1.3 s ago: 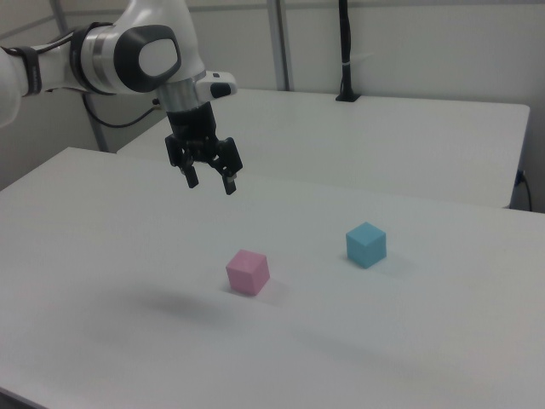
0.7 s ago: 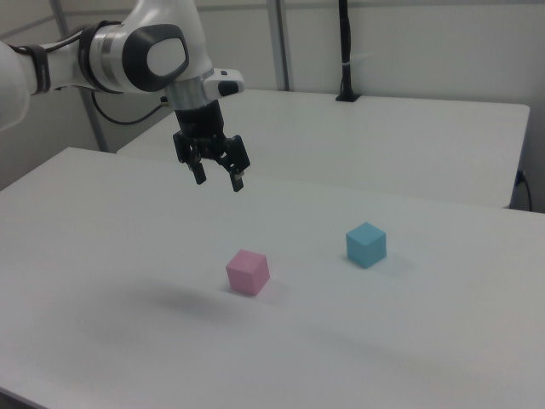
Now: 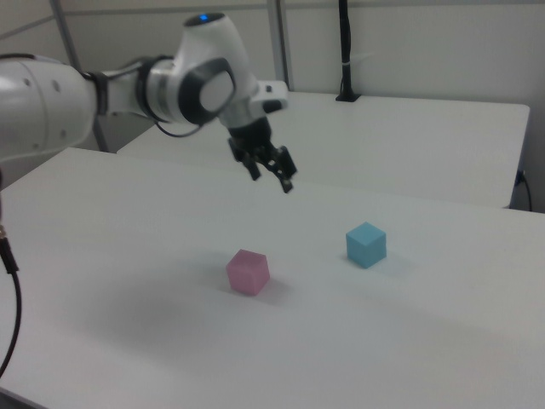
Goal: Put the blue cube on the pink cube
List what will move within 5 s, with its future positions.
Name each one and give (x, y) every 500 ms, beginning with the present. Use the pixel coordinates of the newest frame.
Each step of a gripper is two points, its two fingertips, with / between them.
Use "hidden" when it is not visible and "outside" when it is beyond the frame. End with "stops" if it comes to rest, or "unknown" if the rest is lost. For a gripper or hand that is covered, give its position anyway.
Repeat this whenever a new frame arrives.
blue cube: (366, 245) (366, 245) (366, 245) (366, 245) (366, 245) (346, 204) (312, 185) (258, 210) (244, 233) (241, 249) (243, 250)
gripper: (286, 190)/(257, 179) (347, 215)/(318, 201) (377, 239)/(348, 223) (379, 241)/(350, 226) (375, 247)/(355, 236) (375, 203)/(357, 194) (307, 175)/(289, 168) (261, 207)/(242, 201) (246, 241)/(227, 234) (248, 247)/(229, 241) (253, 242)/(234, 236)

